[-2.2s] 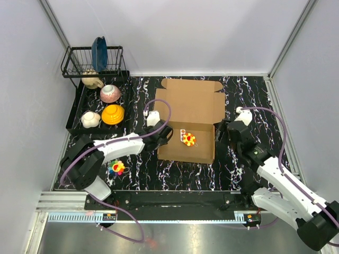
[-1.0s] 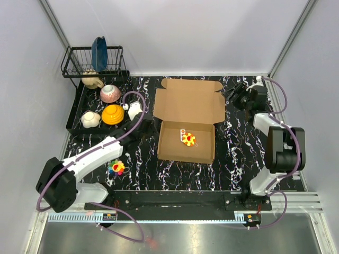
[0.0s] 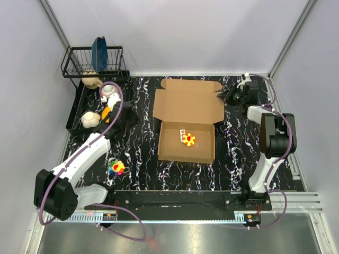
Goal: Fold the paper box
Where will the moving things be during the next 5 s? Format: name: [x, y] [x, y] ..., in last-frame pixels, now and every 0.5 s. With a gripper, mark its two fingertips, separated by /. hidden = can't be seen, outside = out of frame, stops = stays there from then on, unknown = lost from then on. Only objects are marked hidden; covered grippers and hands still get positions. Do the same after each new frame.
brown cardboard box: [188, 121] [181, 120] [183, 126] [183, 129] [183, 129] [183, 130] [183, 130] [187, 133] [187, 135] [184, 131] [180, 119]
yellow and red flower keychain: [188, 139] [183, 142] [184, 148] [184, 150] [184, 151] [183, 151] [183, 152] [187, 154] [187, 155] [183, 152] [181, 138]
robot's left gripper: [128, 121]/[137, 116] [128, 109]/[140, 103] [136, 100]/[146, 96] [145, 100]/[152, 99] [149, 98]/[151, 98] [150, 102]/[155, 101] [150, 102]/[151, 102] [158, 105]/[158, 105] [156, 110]/[156, 110] [155, 107]/[155, 107] [153, 94]/[153, 94]
robot's right gripper: [218, 95]/[219, 96] [212, 92]/[212, 92] [216, 103]/[216, 103] [215, 103]/[215, 103] [214, 103]/[214, 103] [213, 102]/[213, 102] [213, 103]/[213, 103] [216, 107]/[216, 107] [216, 109]/[216, 109] [213, 108]/[213, 108] [210, 97]/[210, 97]

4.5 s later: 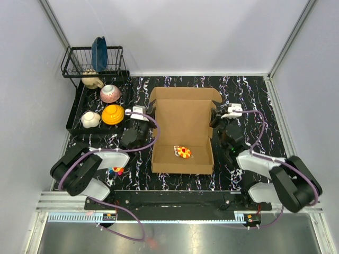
brown cardboard box: [183, 130] [180, 118] [180, 125] [180, 132] [180, 140] [182, 146] [183, 152] [183, 155] [183, 154] [180, 153] [179, 154]
yellow and red flower keychain: [183, 152] [181, 137] [182, 144] [182, 150] [182, 151] [184, 148] [187, 150] [189, 150] [190, 152] hidden hidden
robot's left gripper: [155, 106]/[155, 106] [153, 93]/[153, 93] [151, 105]/[151, 105] [153, 111]/[153, 111] [154, 126]/[154, 126] [156, 135]/[156, 135] [156, 136]/[156, 136] [156, 138]/[156, 138] [156, 141]/[157, 141] [145, 142]/[152, 144] [134, 146]/[142, 147]
robot's right gripper: [213, 108]/[213, 108] [210, 96]/[210, 96] [207, 102]/[207, 102] [208, 111]/[208, 111] [210, 122]/[210, 122] [208, 135]/[209, 135] [207, 138]/[219, 138] [208, 141]/[223, 138] [198, 124]/[213, 119] [187, 140]/[196, 137] [186, 147]/[194, 144]

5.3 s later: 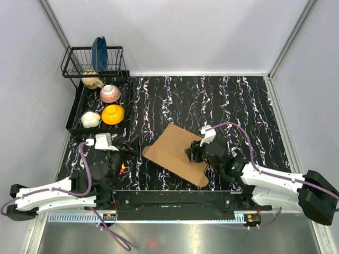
brown cardboard box: [178, 155] [180, 156] [183, 156] [185, 157] [183, 144] [179, 134] [179, 131] [180, 129] stops
robot's left gripper: [124, 136]/[139, 136] [150, 143]/[166, 147] [159, 149]/[173, 153] [161, 147]/[175, 149] [157, 142]/[171, 141] [153, 137]/[166, 135] [141, 131]/[155, 126] [154, 133]/[161, 130] stops
robot's right gripper: [186, 150]/[193, 147] [186, 156]/[194, 153] [194, 149]/[208, 149] [200, 166]/[216, 170] [193, 154]/[207, 160] [191, 134]/[204, 139] [194, 131]/[209, 135] [195, 129]/[206, 133] [197, 132]/[207, 135] [201, 130]/[211, 133] [201, 134]/[209, 137]

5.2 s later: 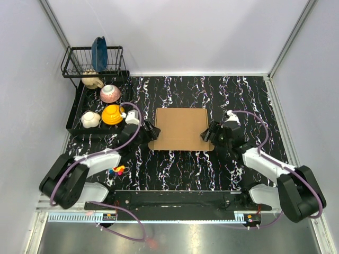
robot's left gripper: [148, 132]/[159, 129] [142, 129]/[143, 129] [149, 133]/[149, 133] [154, 131]/[154, 131] [154, 130]/[154, 130] [155, 125]/[155, 125] [155, 121]/[155, 121] [155, 124]/[155, 124] stops
robot's right gripper: [202, 134]/[214, 138] [218, 129]/[219, 130] [214, 133]/[214, 133] [210, 131]/[210, 131] [209, 134]/[209, 134] [212, 131]/[212, 131] [214, 127]/[214, 127] [214, 122]/[214, 122] [214, 125]/[214, 125] [216, 129]/[216, 129] [217, 131]/[217, 131]

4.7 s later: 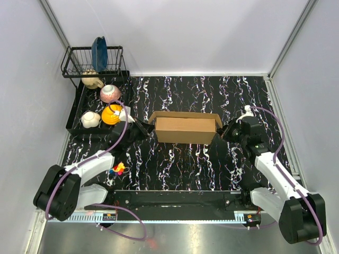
robot's left gripper: [154, 126]/[155, 126] [152, 125]/[153, 124] [133, 125]/[140, 122] [129, 116]/[138, 113] [128, 114]/[137, 110] [132, 114]/[141, 111] [138, 111]/[147, 110] [146, 112]/[150, 112] [148, 113]/[153, 113] [152, 114]/[153, 114] [152, 113]/[152, 113]
robot's right gripper: [216, 130]/[216, 130] [218, 130]/[219, 131] [228, 108]/[238, 111] [220, 113]/[229, 115] [219, 118]/[226, 118] [220, 120]/[222, 120] [219, 120]/[222, 120] [219, 120]/[221, 120] [218, 120]/[221, 120] [218, 120]/[220, 120] [216, 115]/[225, 116]

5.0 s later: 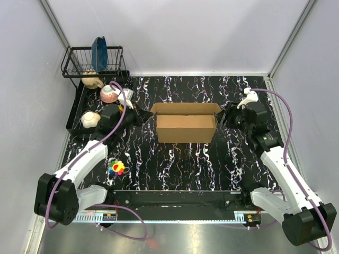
robot's right gripper: [216, 115]/[225, 116] [217, 112]/[223, 113] [218, 112]/[222, 112] [218, 110]/[226, 111] [217, 108]/[224, 108] [218, 106]/[219, 106] [217, 108]/[217, 108] [217, 110]/[217, 110] [216, 112]/[216, 112] stops

